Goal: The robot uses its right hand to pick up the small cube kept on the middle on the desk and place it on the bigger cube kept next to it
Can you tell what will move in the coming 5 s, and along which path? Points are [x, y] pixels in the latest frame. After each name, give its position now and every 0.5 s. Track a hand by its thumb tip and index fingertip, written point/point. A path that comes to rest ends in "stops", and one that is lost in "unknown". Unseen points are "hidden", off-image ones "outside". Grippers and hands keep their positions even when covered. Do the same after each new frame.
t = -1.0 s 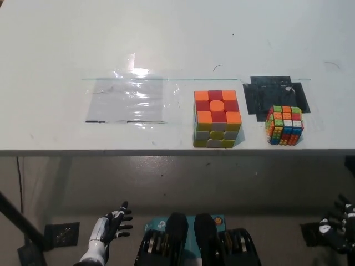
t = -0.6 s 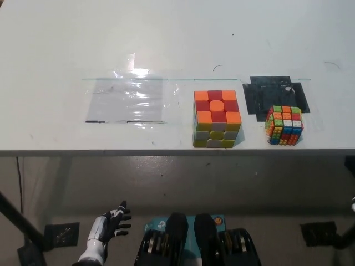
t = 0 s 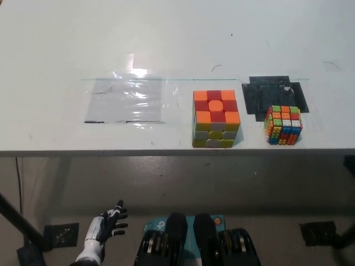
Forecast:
small multicolored puzzle cube: [285, 126] [285, 126] [285, 126] [284, 125] [284, 124] [278, 119] [269, 119] [273, 118] [279, 115] [281, 112] [273, 93]
left robot hand: [121, 200]/[127, 210] [121, 198]/[127, 209] [121, 193]/[127, 202] [121, 186]/[127, 196] [120, 182]/[126, 192] [120, 179]/[126, 189] [120, 175]/[126, 186] [119, 170]/[125, 182] [121, 170]/[126, 180] [121, 168]/[126, 178] [123, 175]/[127, 184]
right robot hand: outside [309, 101]/[340, 39] [279, 118]/[298, 56] [270, 126]/[286, 72] [268, 130]/[279, 85] [259, 125]/[268, 89] [249, 118]/[257, 87] [255, 121]/[265, 95] [261, 116]/[272, 94] [263, 113]/[274, 91] [253, 90]/[261, 73]

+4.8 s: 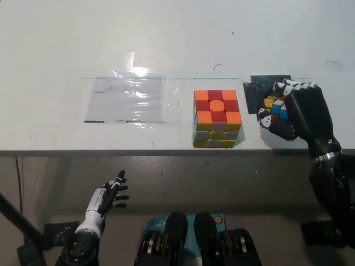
small multicolored puzzle cube: [280, 108] [262, 71] [232, 67] [222, 74] [224, 87] [223, 93] [221, 93] [222, 90] stops
left robot hand: [123, 171]/[126, 180] [123, 181]/[127, 191] [122, 181]/[128, 193] [122, 180]/[128, 192] [123, 177]/[129, 188] [124, 175]/[130, 187] [126, 176]/[132, 188] [126, 176]/[131, 187] [126, 174]/[130, 184] [127, 178]/[132, 191] [128, 183]/[133, 195]
right robot hand: [261, 110]/[273, 86] [242, 61]/[242, 52] [211, 57]/[211, 50] [202, 64]/[200, 53] [205, 77]/[204, 68] [206, 81]/[215, 76] [195, 105]/[204, 61] [196, 109]/[207, 58] [194, 114]/[204, 56] [193, 101]/[198, 35] [225, 82]/[241, 8]

